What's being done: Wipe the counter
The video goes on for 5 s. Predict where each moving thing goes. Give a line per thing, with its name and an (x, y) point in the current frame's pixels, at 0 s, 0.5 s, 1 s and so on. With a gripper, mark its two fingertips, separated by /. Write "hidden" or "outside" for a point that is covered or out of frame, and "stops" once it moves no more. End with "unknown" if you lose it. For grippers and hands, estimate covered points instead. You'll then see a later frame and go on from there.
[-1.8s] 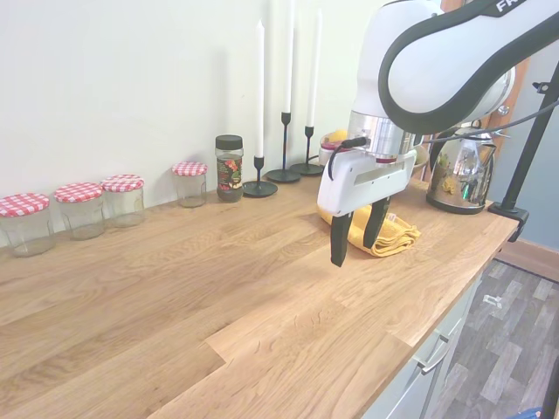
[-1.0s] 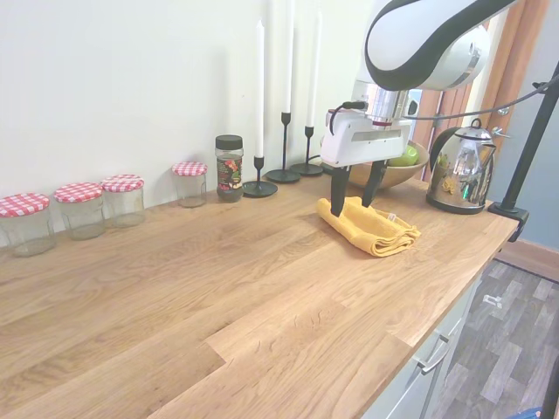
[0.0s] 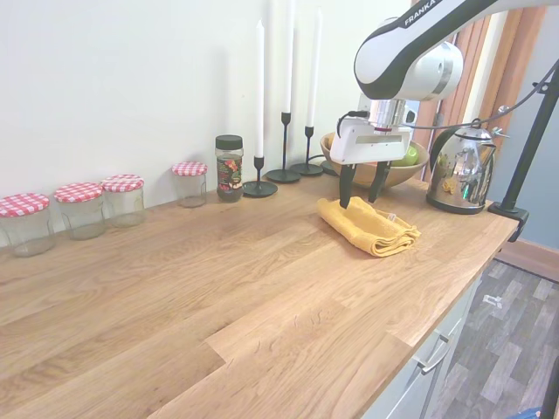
robot gripper: (344, 207)/(372, 202) (346, 210)/(374, 205) (345, 211)/(373, 206) (348, 215)/(368, 210) (353, 213)/(361, 212) (355, 210)/(358, 210) (355, 203)/(358, 202) (355, 199)/(358, 198) (357, 200)/(360, 199) (354, 200)/(363, 198) (348, 201)/(368, 198)

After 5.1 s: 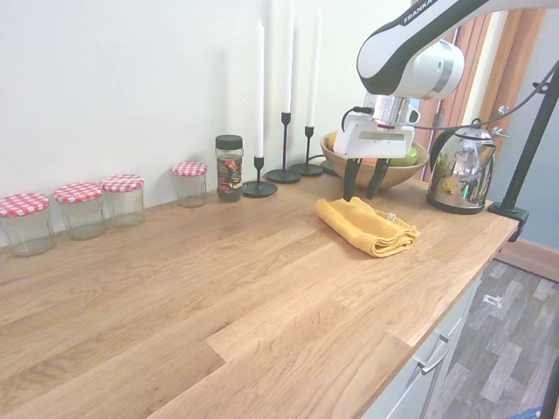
folded yellow towel: (368, 227) (368, 227) (368, 227) (368, 227) (368, 227) (368, 227) (366, 227) (364, 227) (362, 227) (337, 233) (301, 249)
robot gripper: (347, 201)/(369, 198) (344, 202)/(372, 198) (347, 210)/(375, 207) (348, 222)/(376, 216) (347, 223)/(376, 216) (349, 223)/(373, 217) (350, 223)/(369, 218) (350, 223)/(365, 218) (350, 223)/(361, 218) (325, 230)/(335, 223) (289, 245)/(300, 237)

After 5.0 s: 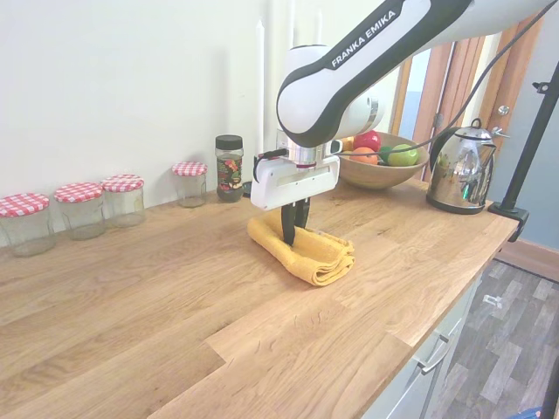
folded yellow towel: (301, 249) (262, 275) (230, 298) (210, 320) (215, 310) (236, 287) (280, 251) (317, 231) (342, 221) (351, 219) (351, 219)
robot gripper: (289, 245)/(300, 237) (248, 269)/(259, 258) (213, 291)/(224, 277) (190, 311)/(201, 295) (198, 302)/(209, 286) (222, 280)/(232, 267) (267, 247)/(278, 237) (306, 229)/(316, 221) (331, 220)/(342, 213) (340, 218)/(351, 211) (340, 218)/(352, 210)

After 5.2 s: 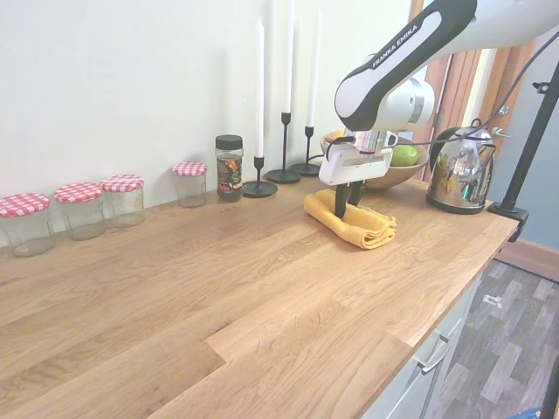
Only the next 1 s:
robot gripper: (339, 218)/(352, 210) (340, 214)/(359, 207) (342, 210)/(365, 205)

